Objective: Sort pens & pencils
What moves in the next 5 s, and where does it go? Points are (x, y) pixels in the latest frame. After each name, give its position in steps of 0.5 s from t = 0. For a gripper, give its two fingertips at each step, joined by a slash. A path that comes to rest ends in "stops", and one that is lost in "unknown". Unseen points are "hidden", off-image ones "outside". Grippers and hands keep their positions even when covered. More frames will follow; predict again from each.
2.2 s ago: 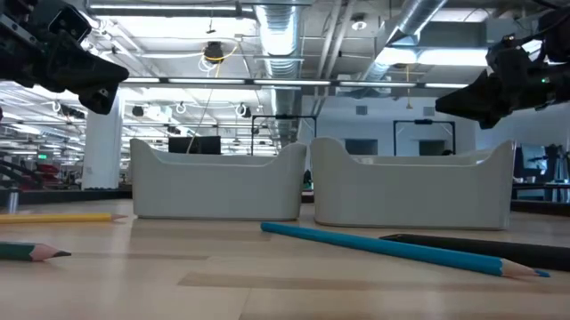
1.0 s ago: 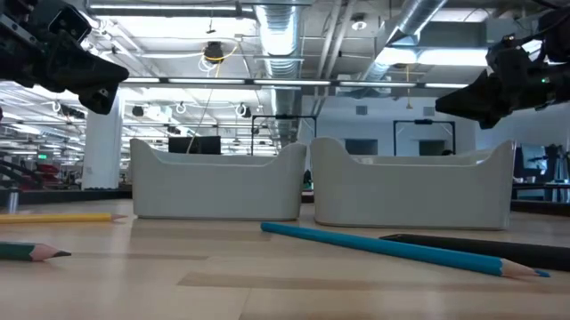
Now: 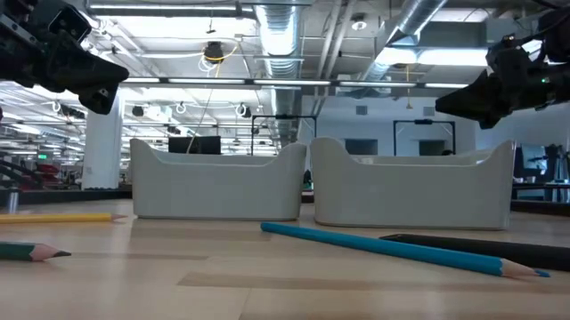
robot's right gripper: (436, 103)/(436, 109) (436, 103)/(436, 109) (436, 103)/(436, 109) (436, 103)/(436, 109) (436, 103)/(436, 109) (436, 101)/(435, 107) (437, 60)/(436, 69) (430, 32)/(428, 41) (381, 44)/(382, 51) (345, 47)/(348, 55) (338, 53)/(342, 61)

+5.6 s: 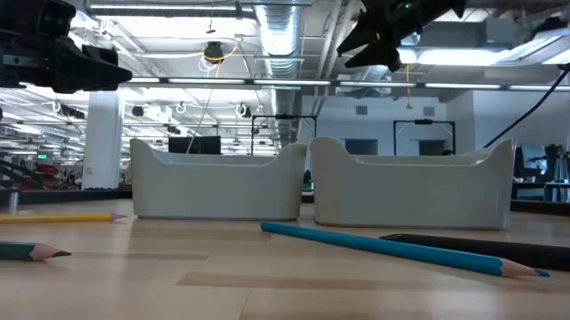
robot's right gripper: (337, 52)/(345, 67) (340, 60)/(349, 73) (329, 102)/(340, 111) (325, 139)/(337, 145) (324, 162)/(336, 168) (326, 180)/(338, 185) (321, 194)/(334, 196) (319, 210)/(332, 209) (319, 214)/(331, 212) (324, 214)/(328, 213) (325, 214)/(328, 213)

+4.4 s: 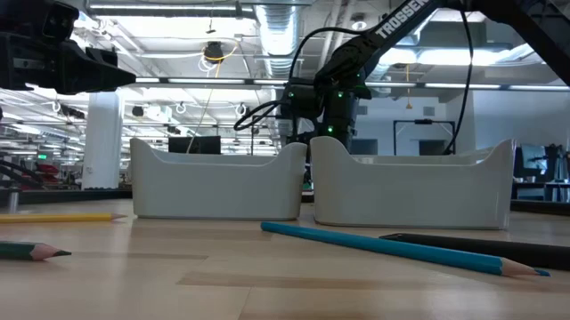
dark pen with light band: hidden hidden hidden hidden (367, 89) (386, 100) (402, 146) hidden hidden hidden hidden
robot's right gripper: (323, 214)/(328, 213) (325, 214)/(327, 213) (328, 205)/(331, 204) (330, 172)/(332, 171) (331, 107)/(333, 107) (347, 91)/(350, 94) (352, 148)/(355, 149) (360, 180)/(362, 180) stops

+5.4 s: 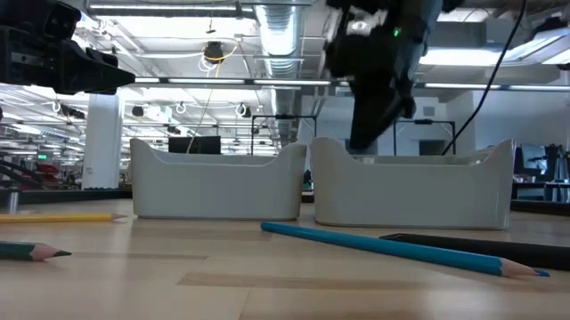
blue pencil: (405, 251) (405, 251) (405, 251) (405, 251) (405, 251) (405, 251) (405, 251) (405, 251) (405, 251) (403, 252) (394, 259)
robot's left gripper: (132, 80)/(132, 80) (132, 80)/(132, 80) (132, 80)/(132, 80) (132, 80)/(132, 80) (132, 82)/(132, 82) (133, 89)/(132, 89) stops
robot's right gripper: (353, 146)/(357, 150) (359, 63)/(362, 78) (375, 2)/(370, 52) (408, 26)/(397, 58) (432, 59)/(421, 90) outside outside outside outside outside outside

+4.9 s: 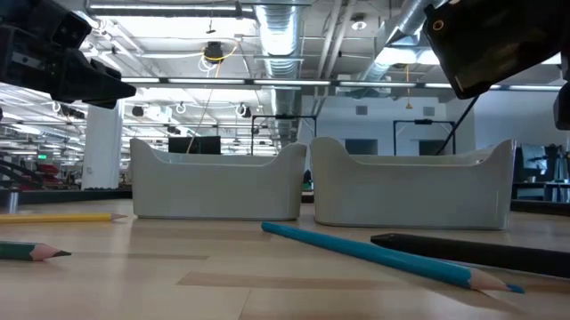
black pen: (506, 256) (506, 256) (504, 256) (466, 179) (429, 118) (401, 121) (387, 130) hidden hidden hidden hidden
robot's right gripper: outside outside outside outside (482, 111)/(482, 112) (440, 120)/(438, 120) (435, 153)/(433, 152) (446, 187)/(444, 184) (446, 187)/(445, 183) (438, 147)/(436, 144) (344, 85)/(344, 82)

